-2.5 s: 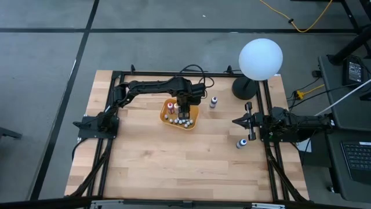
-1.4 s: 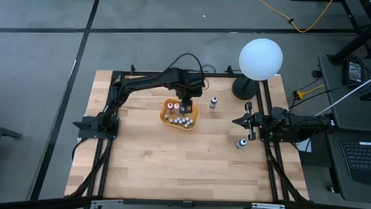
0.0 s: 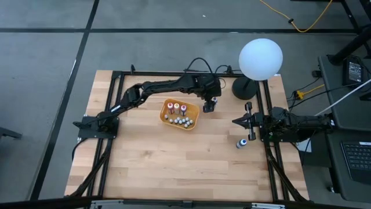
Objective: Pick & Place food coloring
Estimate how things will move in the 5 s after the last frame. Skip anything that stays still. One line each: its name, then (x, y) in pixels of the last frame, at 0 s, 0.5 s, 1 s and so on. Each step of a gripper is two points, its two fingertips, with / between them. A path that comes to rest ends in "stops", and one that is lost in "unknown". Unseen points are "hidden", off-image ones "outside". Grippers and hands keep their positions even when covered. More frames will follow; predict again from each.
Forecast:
dark blue food coloring bottle: (213, 102) (215, 102) (217, 102) (212, 103) (197, 106) (192, 108) (193, 110) stops
robot's left gripper: (215, 95)/(215, 103) (215, 99)/(215, 105) (216, 101)/(216, 105) (214, 97)/(214, 101) (195, 106)/(195, 110) (196, 106)/(195, 111) (195, 107)/(194, 111) (195, 109)/(194, 113) stops

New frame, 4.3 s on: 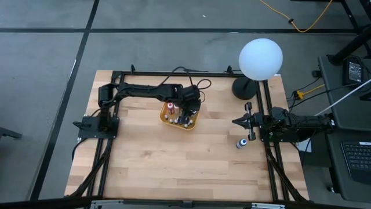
robot's left gripper: (195, 110)/(194, 114) (195, 109)/(194, 114) (194, 110)/(193, 114) (194, 109)/(193, 114) (192, 105)/(191, 111) (181, 93)/(182, 97) (154, 106)/(154, 107) (142, 104)/(142, 105) (148, 113)/(148, 113) stops

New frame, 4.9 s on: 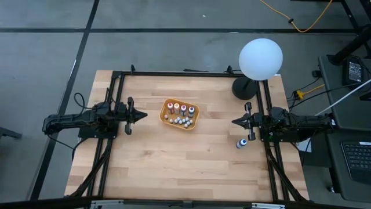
bright blue food coloring bottle: (241, 143) (241, 143) (241, 143) (241, 143) (241, 143) hidden hidden hidden hidden hidden (218, 124)
robot's right gripper: (232, 122)/(232, 122) (233, 114)/(233, 114) (235, 112)/(235, 112) (247, 113)/(247, 112) (245, 131)/(251, 124) (240, 142)/(249, 135) (238, 148)/(246, 140) (239, 149)/(246, 142) (240, 148)/(245, 143) (239, 147)/(243, 143) (228, 130)/(231, 125)

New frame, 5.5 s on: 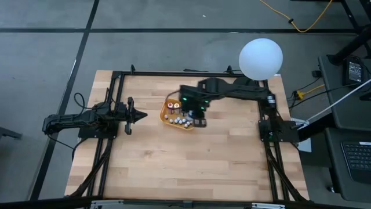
bright blue food coloring bottle: (190, 116) (179, 113) (181, 101) (177, 94) (173, 94) (172, 97) (172, 99) (173, 102) stops
robot's right gripper: (195, 118)/(195, 112) (182, 114)/(182, 108) (186, 106)/(186, 100) (181, 95)/(181, 89) (177, 96)/(177, 90) (177, 100)/(176, 94) (175, 101)/(175, 96) stops

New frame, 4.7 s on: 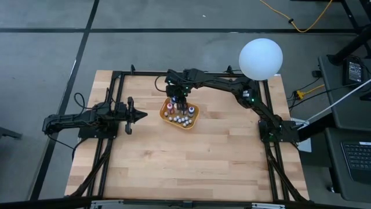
robot's right gripper: (176, 102)/(176, 97) (176, 103)/(175, 98) (176, 103)/(176, 98) (177, 103)/(176, 97) (177, 102)/(176, 97) (179, 91)/(179, 86) (179, 109)/(178, 109) (223, 115)/(223, 115) (246, 127)/(246, 127) (237, 128)/(237, 128) (233, 122)/(233, 122)

